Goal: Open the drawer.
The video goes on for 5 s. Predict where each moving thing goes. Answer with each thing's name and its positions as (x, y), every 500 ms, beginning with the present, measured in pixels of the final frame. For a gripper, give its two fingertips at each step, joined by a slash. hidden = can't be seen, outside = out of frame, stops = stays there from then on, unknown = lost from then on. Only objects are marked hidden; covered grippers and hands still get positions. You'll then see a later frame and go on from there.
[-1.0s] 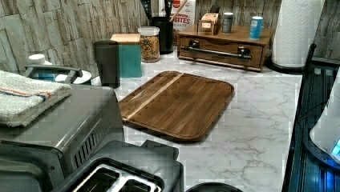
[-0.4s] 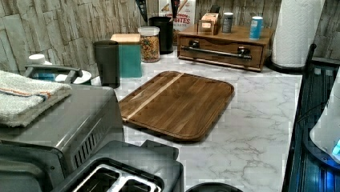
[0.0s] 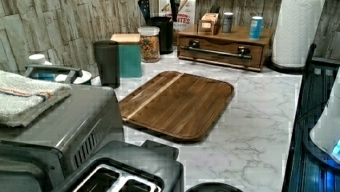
robot gripper: (149, 24)/(175, 23) (161, 30)/(179, 28) (174, 31)/(187, 26) (182, 34)/(192, 26) (191, 34)/(200, 24) (198, 41)/(207, 31) (197, 48)/(208, 37) (200, 58)/(210, 46) (202, 66)/(214, 54) stops

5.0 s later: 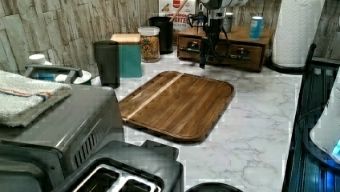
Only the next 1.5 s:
wooden drawer with metal handle: (224, 48) (220, 52) (212, 59) (210, 60)
robot gripper: (202, 68)/(212, 56) (195, 74)/(205, 61) (184, 83)/(195, 68) (183, 84)/(194, 70)

